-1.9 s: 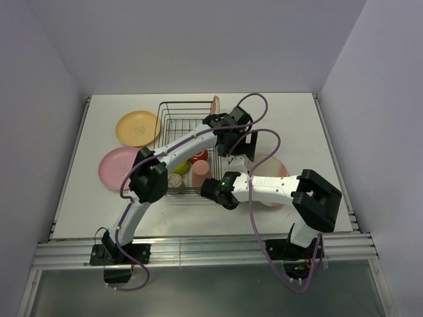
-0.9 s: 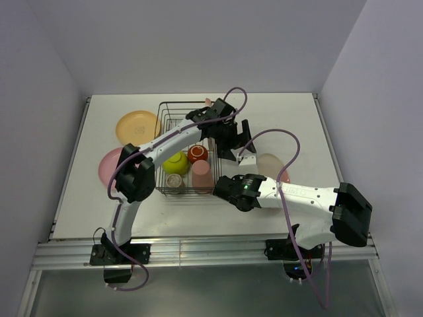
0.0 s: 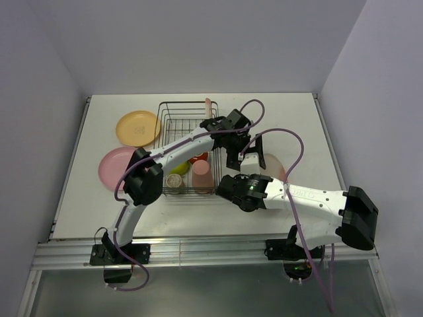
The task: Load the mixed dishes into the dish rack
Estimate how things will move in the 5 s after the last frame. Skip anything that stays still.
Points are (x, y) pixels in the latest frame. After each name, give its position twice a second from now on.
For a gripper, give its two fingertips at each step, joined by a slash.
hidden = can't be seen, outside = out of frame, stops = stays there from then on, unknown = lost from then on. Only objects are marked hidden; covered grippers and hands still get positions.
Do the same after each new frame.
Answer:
cream and pink plate with twig pattern: (270, 180) (269, 180) (269, 181) (268, 177) (263, 157) (255, 135) (228, 131) (201, 127) (193, 131) (195, 134) (193, 140)
robot's left gripper: (245, 172)/(265, 168) (249, 179)/(267, 176) (257, 180)/(260, 179) (258, 175)/(260, 175) (252, 156)/(255, 156) (232, 133)/(234, 132) (202, 140)/(203, 139) (179, 132)/(181, 132) (174, 134)/(176, 135) (173, 143)/(173, 144) (175, 137)/(176, 138)
robot's right gripper: (254, 189)/(257, 189) (253, 189)/(256, 189) (254, 190)/(257, 190) (250, 185)/(276, 188) (263, 177)/(280, 181) (254, 174)/(270, 177) (225, 157)/(239, 159) (216, 158)/(228, 158) (205, 157)/(218, 157) (210, 148)/(217, 144) (207, 143)/(207, 142)

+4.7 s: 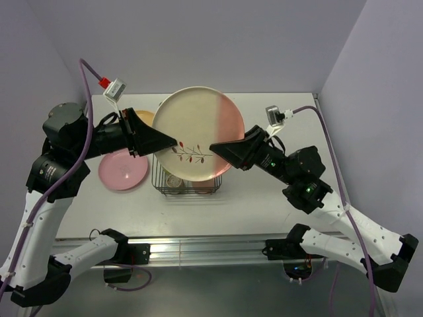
cream and pink plate with twig pattern: (198, 134) (189, 146) (175, 127) hidden hidden (202, 112) (204, 115) (206, 119) (207, 123) (211, 125) (211, 126)
robot's left gripper: (176, 141)/(177, 141) (161, 127)/(178, 125) (91, 144)/(112, 127) (109, 153)/(131, 139) (115, 155)/(137, 142) (118, 155)/(140, 143) (121, 156)/(143, 144) (122, 157)/(144, 145) (125, 156)/(147, 145) (125, 149)/(146, 136) (116, 144)/(132, 129)
robot's right gripper: (209, 145)/(209, 143) (196, 149)/(196, 148) (186, 125)/(188, 125) (175, 109)/(178, 109) (191, 110)/(194, 110) (202, 113)/(205, 113) (203, 113)/(206, 113) (201, 119)/(204, 118) (204, 124)/(207, 124) (196, 121)/(215, 120) (202, 108)/(226, 108)

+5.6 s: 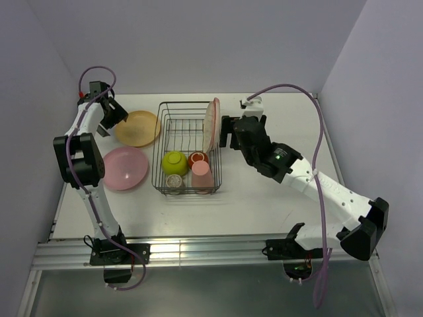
yellow plate: (138, 128) (136, 123) (120, 116) (142, 99) (171, 107) (180, 112) (179, 111) (176, 113) (176, 114) stops
robot's left gripper: (110, 134)/(124, 121) (118, 139)/(121, 137) (101, 131)/(101, 131) (112, 102)/(112, 102) (149, 120)/(149, 120) (156, 124)/(156, 124) (156, 126)/(156, 126) (152, 127)/(159, 121) (156, 125)/(156, 125) (158, 128)/(158, 128) (159, 129)/(159, 128)
robot's right gripper: (223, 131)/(246, 131) (230, 129)/(253, 129) (227, 133)/(250, 133) (198, 129)/(218, 127) (180, 129)/(197, 124) (189, 123)/(192, 122) (186, 124)/(200, 120) (203, 117)/(203, 117) (201, 120)/(202, 120) (190, 124)/(203, 121) (195, 119)/(200, 118)

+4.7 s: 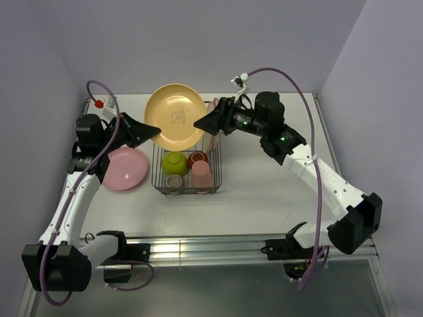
yellow plate: (176, 117) (175, 117) (173, 116) (167, 118) (166, 123) (174, 114) hidden (198, 112) (199, 116) (200, 119) (196, 126)
robot's left gripper: (159, 130)/(159, 130) (159, 131)/(160, 130) (158, 130)/(159, 130) (157, 134)/(160, 130) (152, 134)/(160, 126) (115, 139)/(132, 123) (107, 143)/(125, 127) (112, 146)/(130, 132) (112, 146)/(130, 132) (113, 152)/(131, 137) (124, 167)/(139, 151)
robot's right gripper: (194, 123)/(203, 121) (192, 119)/(197, 118) (192, 116)/(194, 116) (184, 116)/(188, 116) (185, 120)/(187, 120) (192, 106)/(194, 106) (202, 108)/(204, 108) (203, 111)/(205, 110) (204, 116)/(205, 115) (194, 121)/(207, 118) (197, 127)/(214, 124)

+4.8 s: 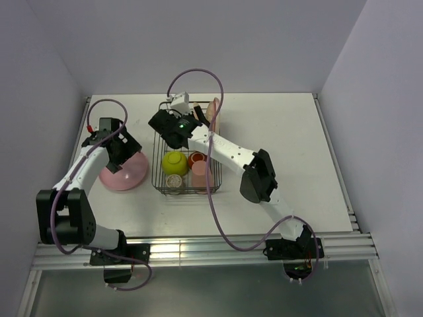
yellow plate: (199, 124) (190, 129) (190, 129) (190, 129) (190, 129) (190, 129) (190, 129) (190, 129) (190, 129) (190, 129) (196, 127)
pink plate: (123, 168) (123, 168) (122, 171) (111, 169) (111, 119) (144, 122) (163, 136) (161, 141) (156, 133) (165, 128) (178, 123)
robot's left gripper: (121, 167)/(138, 152) (124, 156)/(138, 139) (126, 165)/(138, 152) (124, 156)/(124, 156) (110, 98)/(110, 98) (151, 116)/(151, 116) (162, 122)/(162, 122) (163, 124)/(163, 124) (115, 112)/(130, 91) (91, 123)/(107, 101) (101, 126)/(119, 107)
robot's right gripper: (194, 127)/(210, 123) (213, 116)/(233, 116) (222, 128)/(242, 128) (225, 128)/(246, 128) (211, 133)/(233, 133) (185, 134)/(208, 127) (155, 150)/(176, 138) (171, 141)/(174, 139) (167, 131)/(170, 130) (171, 130)/(174, 129) (191, 121)/(194, 121)

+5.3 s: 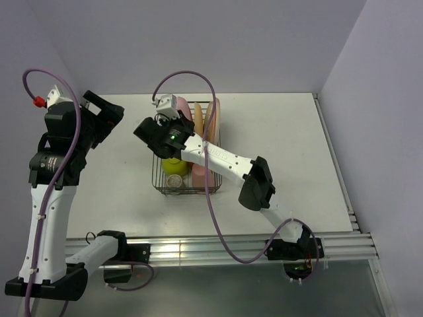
cream and pink plate with twig pattern: (211, 126) (211, 126) (211, 126) (218, 128) (223, 129) stops
cream and pink plate: (215, 123) (215, 123) (215, 123) (223, 125) (228, 126) stops
yellow plate: (199, 126) (198, 126) (197, 126) (205, 126) (210, 126) stops
pink plate: (186, 120) (185, 119) (183, 119) (186, 121) (188, 123) (197, 125) (202, 126) (202, 126) hidden (202, 126) (202, 126)
wire dish rack: (188, 148) (188, 148) (188, 148) (193, 147) stops
green bowl: (174, 163) (174, 163) (174, 163) (180, 160) (183, 158) (183, 158) (183, 158) hidden (183, 158) stops
robot's left gripper: (104, 127)/(121, 108) (111, 132)/(128, 114) (109, 133)/(127, 116) (108, 134)/(127, 118) (111, 136)/(129, 120) (111, 136)/(130, 120) (117, 141)/(135, 126) (118, 144)/(137, 130) (117, 145)/(136, 131) (117, 147)/(136, 133) (125, 155)/(144, 142)
robot's right gripper: (191, 123)/(194, 122) (190, 121)/(194, 120) (187, 121)/(190, 120) (187, 122)/(188, 121) (189, 120)/(191, 119) (186, 122)/(196, 116) (187, 111)/(200, 104) (193, 112)/(204, 102) (235, 78)/(257, 73) (325, 18)/(357, 42) (238, 134)/(263, 132)

